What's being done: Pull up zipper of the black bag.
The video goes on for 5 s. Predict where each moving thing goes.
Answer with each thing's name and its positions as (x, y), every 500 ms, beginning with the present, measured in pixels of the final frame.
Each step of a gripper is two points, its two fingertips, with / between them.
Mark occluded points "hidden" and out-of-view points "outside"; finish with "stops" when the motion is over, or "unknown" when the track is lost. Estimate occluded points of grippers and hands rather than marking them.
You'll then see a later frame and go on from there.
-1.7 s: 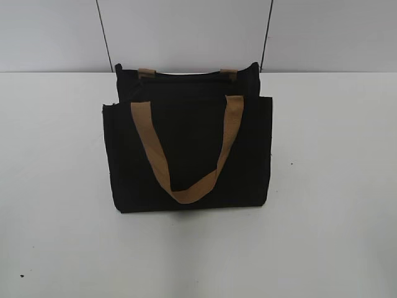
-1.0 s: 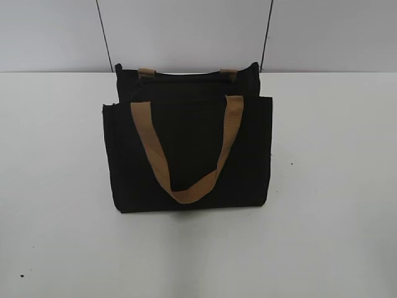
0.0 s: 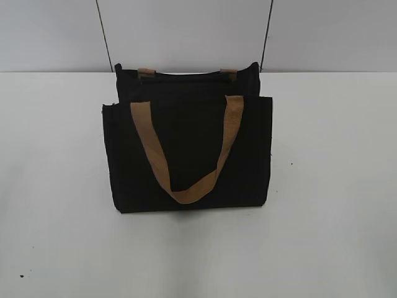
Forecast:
metal zipper pull with ring: hidden hidden hidden hidden hidden hidden hidden (93, 78) (92, 66) (94, 60) (96, 69)
robot's left gripper: outside outside (34, 111)/(52, 118) (102, 139)/(111, 150) (126, 139)/(133, 150) (137, 139)/(138, 141) (119, 125)/(120, 126) (109, 111)/(110, 112) (99, 88)/(100, 89) (100, 78)/(101, 79) (92, 80)/(94, 81)
robot's right gripper: outside outside outside outside outside outside outside outside outside outside (277, 118)/(313, 116)

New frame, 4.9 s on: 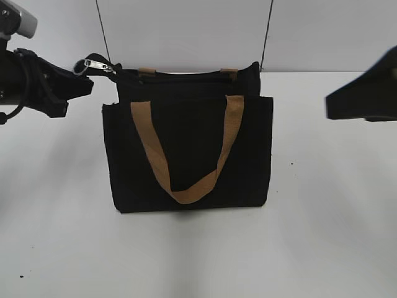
metal zipper pull with ring: (92, 66) (106, 79) (114, 88) (115, 89) hidden (118, 88) (132, 84) (156, 82) (215, 84) (242, 84) (241, 87)
robot's left gripper: (93, 84)/(94, 85) (88, 64)/(89, 65) (88, 61)/(89, 62) (91, 60)/(92, 61) (92, 59)/(93, 61) (93, 58)/(94, 59) (80, 62)/(81, 63) (76, 64)/(77, 65) (76, 65)/(77, 66) (76, 66)/(77, 67) (75, 87)/(78, 88)
robot's right gripper: (325, 119)/(360, 119) (155, 76)/(189, 78) (104, 82)/(125, 82) (101, 95)/(120, 95) (112, 91)/(129, 92) (122, 93)/(122, 93) (119, 80)/(119, 80) (170, 85)/(170, 85) (232, 87)/(232, 87) (261, 84)/(261, 84) (265, 83)/(266, 82)

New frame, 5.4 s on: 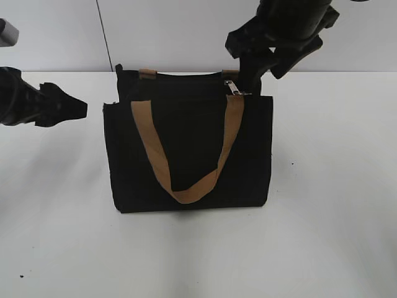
robot's left gripper: (66, 108)/(89, 110) (64, 70)/(89, 72) (31, 89)/(62, 97) (3, 157)/(37, 169) outside outside stops
robot's right gripper: (247, 89)/(274, 78) (266, 38)/(298, 27) outside (326, 84)/(366, 66) outside outside stops

